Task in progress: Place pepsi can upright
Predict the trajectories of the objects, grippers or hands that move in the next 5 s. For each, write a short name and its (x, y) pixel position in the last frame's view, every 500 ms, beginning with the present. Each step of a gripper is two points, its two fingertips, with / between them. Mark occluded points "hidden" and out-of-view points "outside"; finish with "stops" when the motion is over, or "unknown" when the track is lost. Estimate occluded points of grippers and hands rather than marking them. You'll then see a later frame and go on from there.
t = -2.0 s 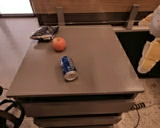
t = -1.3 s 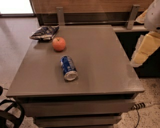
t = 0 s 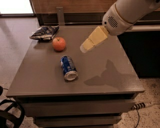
robot gripper with yellow fingers: (83, 50)/(114, 30) (78, 50)/(112, 34) (71, 51)/(107, 40) (63, 54)/(101, 46) (58, 59)/(96, 52) (53, 63)/(92, 56) (50, 66)/(89, 58) (51, 71)/(84, 60) (54, 72)/(81, 62) (62, 70)/(76, 64) (62, 70)/(76, 64)

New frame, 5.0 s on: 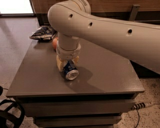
blue Pepsi can: (69, 68) (73, 70) (80, 76) (81, 73) (82, 72) (82, 64) (85, 49) (82, 48) (80, 47) (80, 49) (81, 52)
robot gripper with yellow fingers: (62, 70)/(76, 64) (66, 72)/(79, 65) (72, 79)/(83, 71) (73, 76)/(85, 68) (73, 75)/(85, 67) (74, 67)/(85, 59) (77, 52)/(86, 44) (75, 50)/(85, 43) (73, 49)/(83, 42) (74, 52)/(84, 45) (75, 53)/(86, 47)

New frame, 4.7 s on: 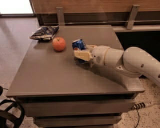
blue Pepsi can: (81, 51) (81, 52) (81, 52) (81, 52) (84, 52) (87, 52) (92, 50) (96, 48) (97, 52) stops
robot gripper with yellow fingers: (75, 53)/(85, 47) (75, 54)/(86, 47) (76, 54)/(86, 48) (75, 54)/(86, 48) (78, 54)/(89, 48) (82, 54)/(94, 49) (86, 51)/(99, 47) (90, 50)/(103, 45) (91, 53)/(104, 48) (91, 54)/(104, 49) (92, 54)/(105, 49)

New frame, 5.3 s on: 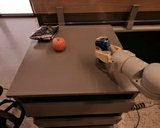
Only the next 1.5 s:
blue Pepsi can: (103, 50) (102, 50) (102, 51) (97, 50)
robot gripper with yellow fingers: (96, 53)/(110, 46) (95, 52)/(109, 46) (94, 51)/(110, 44) (89, 56)/(117, 43)

